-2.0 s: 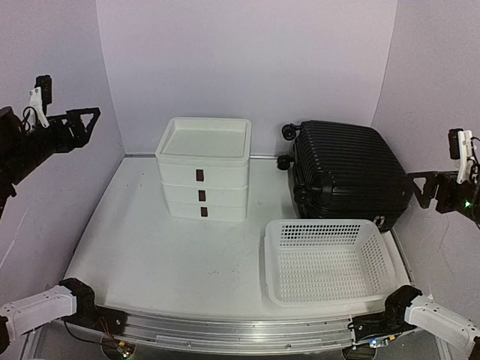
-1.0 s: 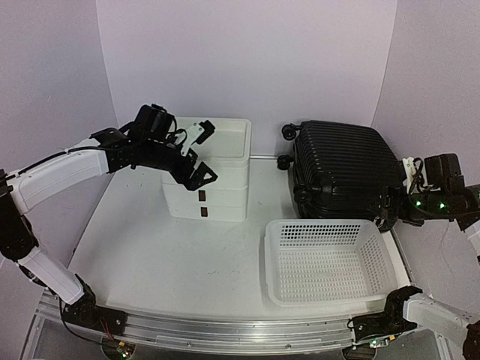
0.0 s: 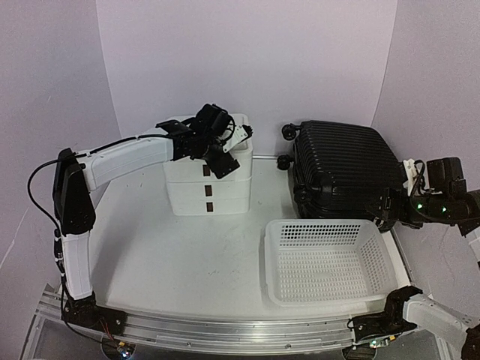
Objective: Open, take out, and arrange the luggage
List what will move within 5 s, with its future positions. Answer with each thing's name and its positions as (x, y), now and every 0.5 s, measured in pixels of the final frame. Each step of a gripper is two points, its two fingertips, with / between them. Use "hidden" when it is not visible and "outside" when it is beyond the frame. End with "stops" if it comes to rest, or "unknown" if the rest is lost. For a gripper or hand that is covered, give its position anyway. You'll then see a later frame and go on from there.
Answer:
white three-drawer organizer: (208, 165) (180, 155) (136, 157) (132, 154) stops
white perforated basket: (329, 262) (329, 262) (329, 262) (329, 262) (329, 262) (329, 262) (285, 260) (182, 248) (168, 247) (144, 244) (121, 238)
robot's left gripper: (214, 141)/(230, 166) (171, 137)/(190, 151) (125, 141)/(145, 147) (136, 132)/(160, 137) (210, 161)/(238, 167) (252, 245)/(278, 245) (222, 247)/(239, 250) (109, 228)/(139, 228) (171, 214)/(203, 219) (193, 236)/(219, 246) (153, 230)/(184, 239)
robot's right gripper: (367, 206)/(390, 214) (365, 206)/(388, 214) (360, 206)/(383, 215) (349, 213)/(371, 221) (342, 218)/(365, 225) (345, 218)/(368, 225) (346, 220)/(368, 227) (346, 221)/(368, 227) (343, 222)/(366, 229) (345, 222)/(369, 229) (352, 202)/(379, 206)

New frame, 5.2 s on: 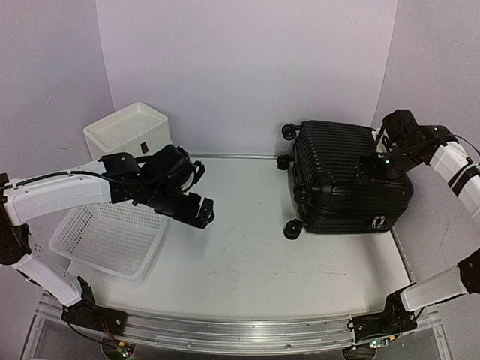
black ribbed suitcase: (347, 178) (347, 178) (347, 178) (343, 179) (312, 179) (279, 176) (273, 176) stops
robot's left gripper: (181, 209)/(212, 219) (280, 176)/(294, 200) (303, 183)/(310, 205) (303, 186)/(308, 198) (270, 190)/(275, 203) (234, 196)/(242, 206) (235, 201)/(244, 209) (236, 202)/(244, 209) (238, 201)/(247, 207) (245, 202)/(255, 207) (250, 202)/(260, 206)
robot's right gripper: (354, 181)/(382, 183) (349, 180)/(374, 187) (351, 183)/(375, 190) (353, 188)/(376, 196) (357, 208)/(382, 215) (337, 221)/(354, 227) (327, 205)/(332, 207) (322, 202)/(328, 203) (320, 205)/(328, 207) (323, 211)/(331, 212) (320, 208)/(328, 209)

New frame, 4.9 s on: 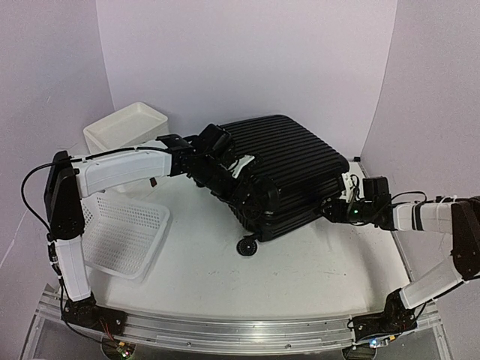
robot's left gripper: (249, 202)/(259, 206) (251, 202)/(261, 205) (251, 202)/(261, 205) (251, 202)/(260, 205) (251, 201)/(260, 204) (256, 201)/(266, 203) stops
robot's right gripper: (319, 210)/(327, 210) (320, 202)/(327, 202) (320, 203)/(325, 203) (322, 204)/(322, 204) (322, 213)/(331, 213) (320, 212)/(330, 211) (321, 205)/(331, 205) (326, 198)/(338, 201) (321, 206)/(330, 206) (321, 203)/(328, 202) (324, 199)/(326, 199)

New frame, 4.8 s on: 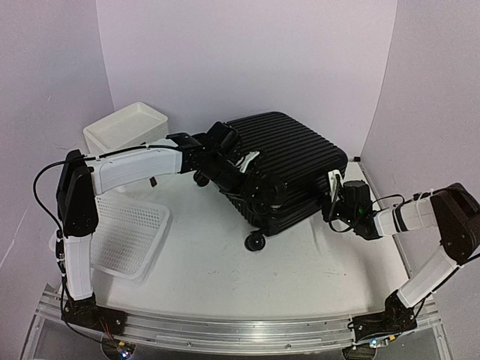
robot's left gripper: (258, 200)/(268, 201) (258, 200)/(267, 201) (256, 200)/(266, 201) (261, 200)/(272, 201) (264, 201)/(275, 201) (278, 194)/(296, 199) (195, 134)/(219, 139) (206, 158)/(222, 161) (208, 159)/(217, 161) stops
robot's right gripper: (324, 199)/(326, 199) (325, 198)/(325, 198) (324, 198)/(324, 198) (304, 216)/(304, 216) (296, 221)/(296, 221) (306, 219)/(306, 219) (319, 218)/(319, 218) (319, 217)/(319, 217) (308, 222)/(308, 222) (297, 226)/(297, 226) (287, 221)/(287, 221)

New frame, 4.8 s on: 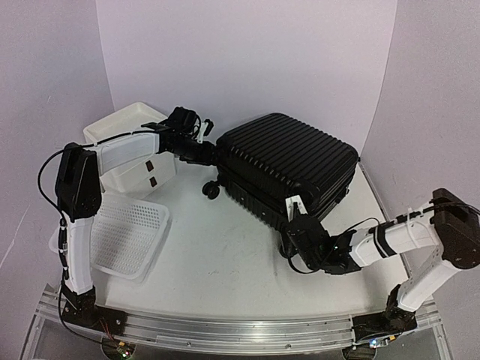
black ribbed suitcase: (285, 173) (283, 172) (284, 172) (286, 173) (286, 173) (286, 173) (284, 180) (282, 183) stops
robot's left gripper: (208, 160)/(218, 161) (208, 159)/(218, 160) (210, 162)/(221, 163) (200, 164)/(222, 164) (231, 204)/(249, 204) (243, 201)/(261, 198) (236, 174)/(253, 169) (217, 169)/(235, 166) (219, 198)/(236, 202) (213, 209)/(229, 214) (210, 207)/(226, 212)
robot's right gripper: (289, 223)/(289, 223) (275, 214)/(275, 214) (230, 218)/(261, 202) (319, 173)/(345, 173) (335, 131)/(353, 143) (329, 128)/(341, 139) (339, 149)/(349, 159) (340, 198)/(358, 208) (312, 240)/(326, 238) (306, 231)/(316, 228) (311, 230)/(326, 226)

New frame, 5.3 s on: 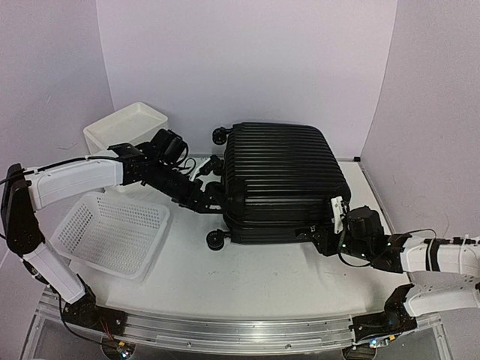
black ribbed suitcase: (281, 184) (281, 184) (281, 184) (280, 183) (279, 182) (279, 182) (279, 182) (278, 182) (277, 182) (275, 182) (271, 182)
robot's left gripper: (210, 207)/(226, 211) (212, 205)/(227, 208) (208, 204)/(226, 207) (199, 194)/(218, 205) (220, 192)/(232, 208) (222, 191)/(228, 197) (218, 188)/(230, 201) (216, 209)/(226, 221) (215, 205)/(224, 215) (211, 205)/(221, 214) (210, 206)/(219, 214)
robot's right gripper: (310, 234)/(320, 232) (308, 228)/(312, 228) (312, 229)/(312, 229) (312, 229)/(312, 229) (312, 227)/(312, 227) (315, 228)/(315, 228) (321, 227)/(321, 227) (318, 227)/(318, 227) (324, 226)/(324, 226) (339, 223)/(339, 223) (341, 210)/(341, 210)

